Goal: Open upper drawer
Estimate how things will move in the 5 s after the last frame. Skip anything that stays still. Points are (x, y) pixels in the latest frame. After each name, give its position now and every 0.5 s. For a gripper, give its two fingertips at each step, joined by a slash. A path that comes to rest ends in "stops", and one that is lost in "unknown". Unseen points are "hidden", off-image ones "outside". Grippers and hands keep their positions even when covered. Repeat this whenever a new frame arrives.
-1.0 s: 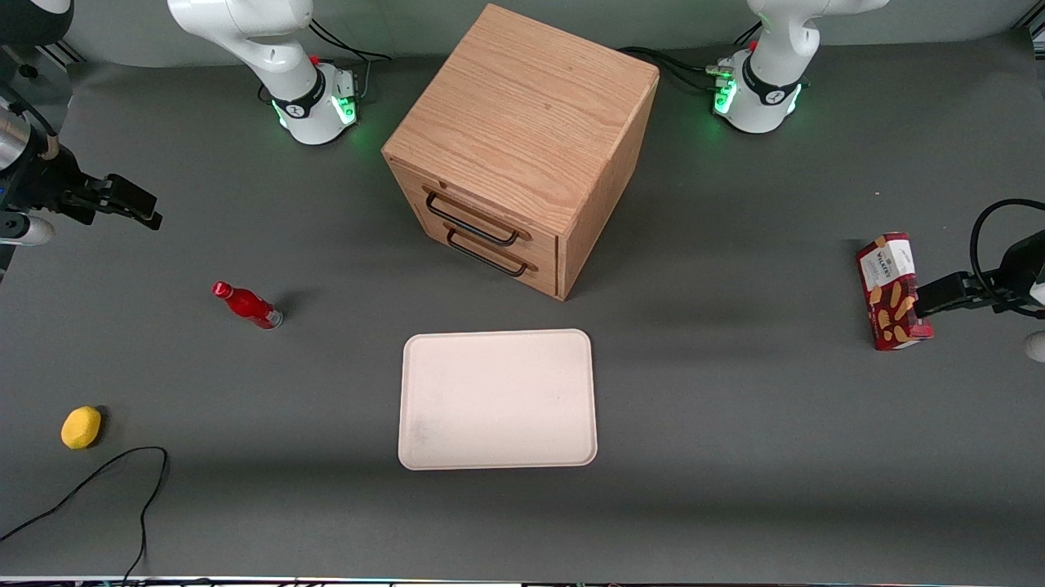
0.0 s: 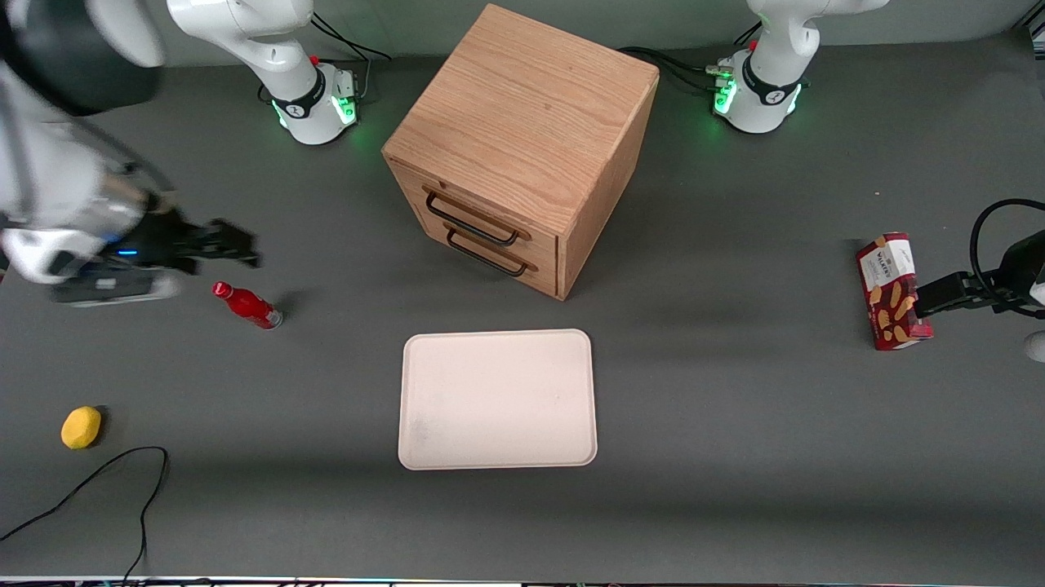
wooden upper drawer with black handle: (514, 152) (514, 152) (514, 152) (514, 152) (514, 152) (514, 152) (487, 199) (469, 227) (452, 256) (440, 275) (438, 279)
left gripper: (258, 261)/(251, 241) (393, 190)/(372, 161) (445, 169)/(419, 147) (465, 199)/(441, 180) (476, 207)/(457, 192) (480, 218)/(462, 205) (431, 259)/(411, 248) (409, 289)/(388, 274) (388, 318)/(365, 301) (353, 328)/(330, 308) (292, 301)/(276, 281)

